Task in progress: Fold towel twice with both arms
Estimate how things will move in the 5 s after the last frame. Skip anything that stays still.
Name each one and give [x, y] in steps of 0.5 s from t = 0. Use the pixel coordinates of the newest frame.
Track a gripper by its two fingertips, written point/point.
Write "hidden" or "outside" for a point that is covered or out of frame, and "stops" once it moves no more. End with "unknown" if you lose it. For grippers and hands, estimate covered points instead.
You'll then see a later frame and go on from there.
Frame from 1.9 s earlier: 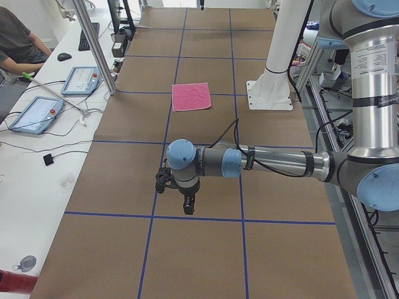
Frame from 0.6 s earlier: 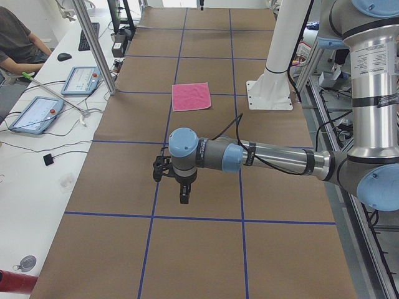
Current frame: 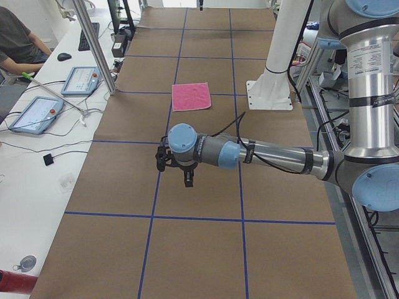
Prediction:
robot's left gripper: [190, 182]/[190, 161] [191, 158]/[189, 139] [189, 131]/[184, 115] [197, 114]/[190, 101] [209, 109]/[202, 97] [213, 108]/[206, 96] stops
robot's right gripper: [202, 12]/[202, 9] [203, 15]/[202, 12] [197, 22]/[198, 19] [193, 37]/[196, 34] [194, 50]/[198, 47] [197, 66]/[203, 63] [197, 78]/[205, 76] [199, 81]/[206, 79] [202, 83]/[207, 81] stops

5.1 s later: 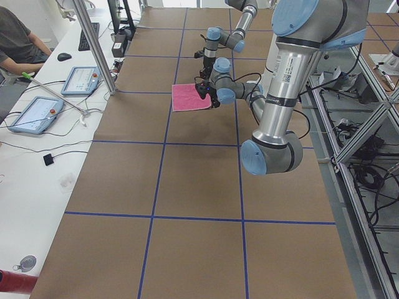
robot's left gripper: [212, 107]/[205, 95] [212, 107]/[205, 95] [212, 107]/[205, 95] [213, 106]/[205, 95] [213, 106]/[205, 94] [213, 106]/[206, 95] [213, 107]/[206, 96] [215, 108]/[209, 98] [216, 107]/[211, 100] [215, 106]/[213, 102] [214, 105]/[213, 103]
robot's right gripper: [203, 84]/[208, 82] [205, 84]/[208, 83] [206, 83]/[206, 83] [206, 81]/[206, 81] [211, 78]/[211, 78] [216, 79]/[216, 79] stops

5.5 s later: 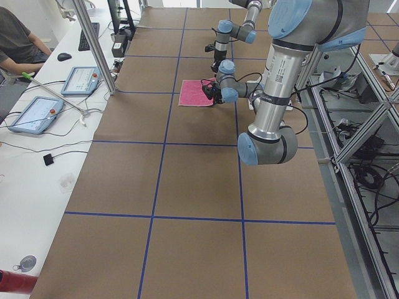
pink and grey towel: [198, 93] [199, 92] [199, 91] [199, 91] [196, 90] [193, 90] [192, 91] stops
robot's left gripper: [214, 103]/[214, 103] [215, 102]/[215, 102] [216, 100]/[216, 100] [214, 98]/[214, 98] [203, 97]/[203, 97] [194, 98]/[194, 98] [188, 98]/[188, 98] [186, 99]/[186, 99] stops
robot's right gripper: [216, 78]/[216, 78] [216, 77]/[216, 77] [217, 76]/[217, 76] [212, 74]/[212, 74] [203, 74]/[203, 74] [195, 74]/[195, 74] [190, 76]/[190, 76] [187, 74]/[187, 74] stops

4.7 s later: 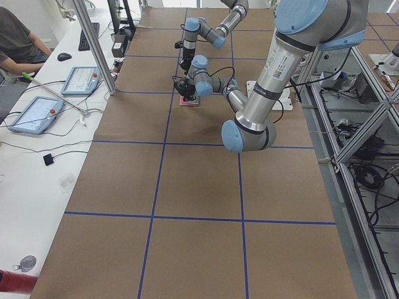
pink and grey towel: [190, 92] [190, 92] [190, 92] [190, 92] [190, 92] [190, 92] [190, 92] [194, 92] [199, 92] [203, 92] [207, 92]
robot's left gripper: [184, 101]/[184, 101] [185, 102]/[183, 99] [188, 102]/[180, 92] [190, 101]/[182, 91] [190, 101]/[182, 91] [190, 101]/[182, 90] [190, 101]/[182, 90] [190, 100]/[182, 89] [191, 95]/[183, 84] stops
robot's right gripper: [186, 75]/[186, 75] [183, 76]/[188, 75] [180, 75]/[190, 72] [185, 75]/[195, 73] [191, 80]/[200, 78] [194, 81]/[201, 79] [197, 80]/[197, 80] [198, 79]/[199, 79] [212, 79]/[212, 79] [224, 84]/[224, 83] [229, 86]/[229, 86]

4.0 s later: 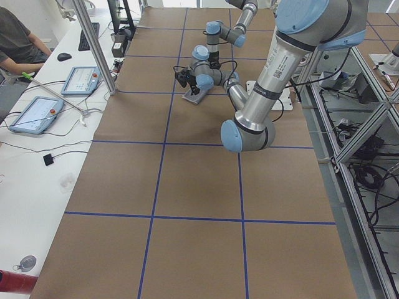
pink and grey towel: [199, 92] [203, 92] [207, 92] [211, 93] [211, 93] [211, 93] [211, 93] [211, 93] [211, 93] [208, 93] [205, 93]
robot's left gripper: [192, 95]/[183, 84] [192, 94]/[184, 82] [193, 94]/[184, 83] [196, 96]/[188, 84] [201, 99]/[194, 88] [204, 101]/[200, 93] [205, 102]/[202, 97] [205, 103]/[203, 98] [204, 103]/[203, 100] [203, 100]/[203, 100] [196, 97]/[196, 97]
robot's right gripper: [212, 80]/[212, 80] [224, 84]/[224, 83] [229, 86]/[230, 86] [221, 84]/[229, 81] [203, 73]/[214, 70] [198, 71]/[209, 69] [198, 72]/[208, 69] [198, 72]/[208, 69] [198, 72]/[208, 69] [197, 71]/[207, 68] [195, 69]/[206, 67]

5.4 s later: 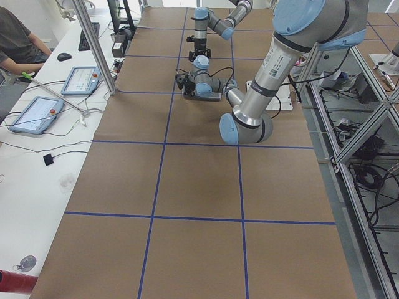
pink and grey towel: [202, 93] [200, 93] [198, 93] [197, 93] [197, 93] [197, 93] [197, 93] [196, 93] [195, 93] [193, 92] [191, 92]
robot's left gripper: [186, 94]/[186, 94] [180, 96]/[178, 91] [190, 102]/[186, 89] [204, 101]/[198, 89] [213, 101]/[208, 92] [214, 101]/[211, 95] [215, 101]/[212, 96] [214, 98]/[214, 97] [213, 93]/[213, 93] [203, 87]/[203, 87] [190, 83]/[190, 83]
robot's right gripper: [194, 68]/[205, 66] [192, 66]/[203, 65] [189, 62]/[200, 61] [188, 60]/[198, 58] stops

